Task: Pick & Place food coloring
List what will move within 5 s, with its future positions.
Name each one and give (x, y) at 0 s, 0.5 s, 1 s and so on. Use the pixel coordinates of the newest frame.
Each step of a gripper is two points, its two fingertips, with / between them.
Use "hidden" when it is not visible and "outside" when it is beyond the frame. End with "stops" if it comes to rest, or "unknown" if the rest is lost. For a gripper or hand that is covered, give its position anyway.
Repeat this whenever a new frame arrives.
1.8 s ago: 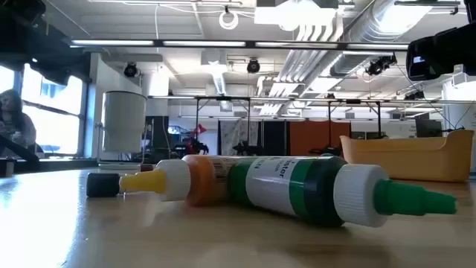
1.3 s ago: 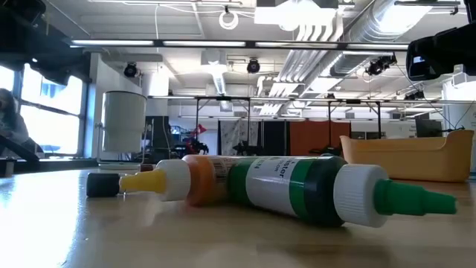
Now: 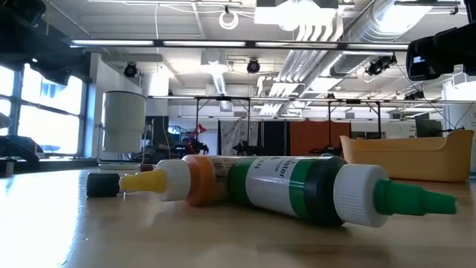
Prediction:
robot's left gripper: (86, 58)/(69, 49) (88, 53)/(72, 44) (99, 53)/(90, 49) (102, 49)/(93, 44) (101, 31)/(91, 22) (99, 30)/(88, 17) (101, 48)/(92, 37) (106, 51)/(103, 41) (108, 20)/(103, 6) outside (124, 9)/outside
robot's right gripper: (436, 42)/(421, 46) (436, 42)/(421, 46) (436, 42)/(421, 46) (435, 39)/(421, 43) outside/(455, 27) outside outside/(421, 1) outside (307, 33)/(305, 37) (271, 48)/(270, 49) (277, 41)/(273, 42)

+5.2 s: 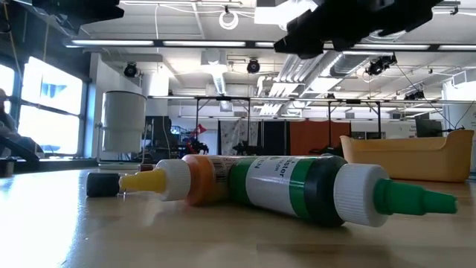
red food coloring bottle: hidden hidden hidden hidden hidden (291, 119) (321, 64) (347, 96) (365, 127) (370, 143) (351, 145)
orange plastic bin: (408, 157) (408, 157) (408, 157) (408, 157) (408, 157) (408, 157) (408, 157) (408, 157) (408, 157) (408, 157) (389, 157)
robot's left gripper: (124, 9)/outside (124, 10)/outside (124, 13)/(122, 3) (123, 17)/(119, 7) (123, 18)/(119, 9) (123, 19)/(119, 9) (122, 21)/(119, 12) stops
robot's right gripper: (286, 45)/(277, 49) (320, 123)/(292, 121) (308, 171)/(281, 163) (306, 192)/(279, 182) (303, 192)/(287, 186) (274, 114)/(265, 107) (306, 49)/(305, 48) (336, 81)/(341, 83) (353, 110)/(359, 110) (355, 128)/(362, 129) (346, 120)/(351, 120)

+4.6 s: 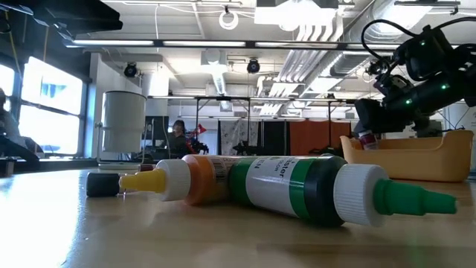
red food coloring bottle: (370, 145) (346, 145) (323, 145) (315, 147) stops
orange plastic bin: (408, 157) (384, 157) (361, 157) (349, 157) (343, 156) stops
robot's left gripper: (123, 22)/(120, 13) (123, 22)/(120, 13) (123, 21)/(120, 13) (123, 21)/(119, 13) (123, 21)/(119, 13) (123, 21)/(119, 12) (123, 20)/(120, 11) (153, 59)/(149, 46) (204, 90)/(208, 77) (186, 149)/(200, 145) (178, 162)/(192, 163)
robot's right gripper: (355, 129)/(361, 129) (343, 123)/(349, 123) (309, 122)/(314, 122) (295, 126)/(300, 126) (300, 136)/(306, 135) (298, 115)/(304, 114) (302, 40)/(299, 51) (307, 51)/(295, 65) (283, 91)/(283, 92) stops

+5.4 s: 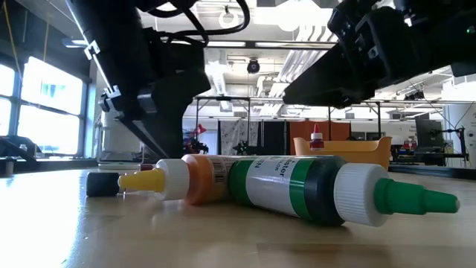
robot's left gripper: (170, 157)/(182, 161) (189, 159)/(197, 165) (195, 154)/(203, 158) (205, 148)/(222, 145) (212, 152)/(230, 147) (209, 177)/(228, 175) (215, 169)/(233, 167) (210, 167)/(228, 167) (208, 159)/(224, 160) (208, 167)/(224, 168) (209, 167)/(219, 168)
robot's right gripper: (285, 94)/(283, 100) (284, 118)/(283, 122) (285, 121)/(284, 125) (285, 121)/(284, 125) (282, 118)/(280, 120) (272, 117)/(272, 120) (275, 123)/(274, 126) (285, 137)/(282, 140) stops

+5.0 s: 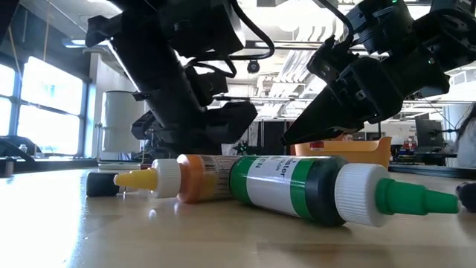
red food coloring bottle: hidden (244, 141) (261, 128) (260, 125) (259, 125) (280, 116) (292, 110) hidden hidden hidden hidden
robot's left gripper: (209, 167)/(219, 168) (217, 134)/(223, 133) (242, 105)/(248, 102) (251, 90)/(258, 87) (252, 93)/(259, 90) (295, 75)/(299, 72) (305, 99)/(308, 98) (266, 117)/(268, 118) (247, 142)/(248, 144) (242, 163)/(243, 166) (244, 166)/(244, 170)
robot's right gripper: (285, 137)/(281, 140) (280, 131)/(278, 134) (279, 128)/(277, 131) (278, 127)/(276, 131) (304, 77)/(300, 83) (356, 59)/(356, 67) (357, 71)/(357, 76) (358, 71)/(357, 77) (363, 80)/(363, 86) (364, 97)/(364, 100) (364, 98)/(364, 101)

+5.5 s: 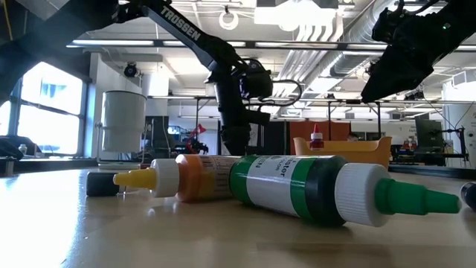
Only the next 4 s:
red food coloring bottle: hidden hidden (297, 97) (316, 89) (347, 77) (356, 73) (365, 69) (366, 70) (363, 71)
robot's left gripper: (242, 167)/(242, 169) (238, 135)/(234, 140) (279, 90)/(274, 99) (302, 71)/(297, 82) (331, 60)/(325, 71) (347, 52)/(338, 64) (355, 50)/(345, 62) (353, 48)/(341, 64) (305, 26)/(299, 47)
robot's right gripper: (362, 96)/(362, 99) (360, 94)/(360, 98) (352, 87)/(354, 90) (349, 82)/(350, 87) (349, 73)/(349, 82) (351, 73)/(350, 82) (351, 75)/(349, 80) (350, 76)/(349, 81) (345, 77)/(346, 81)

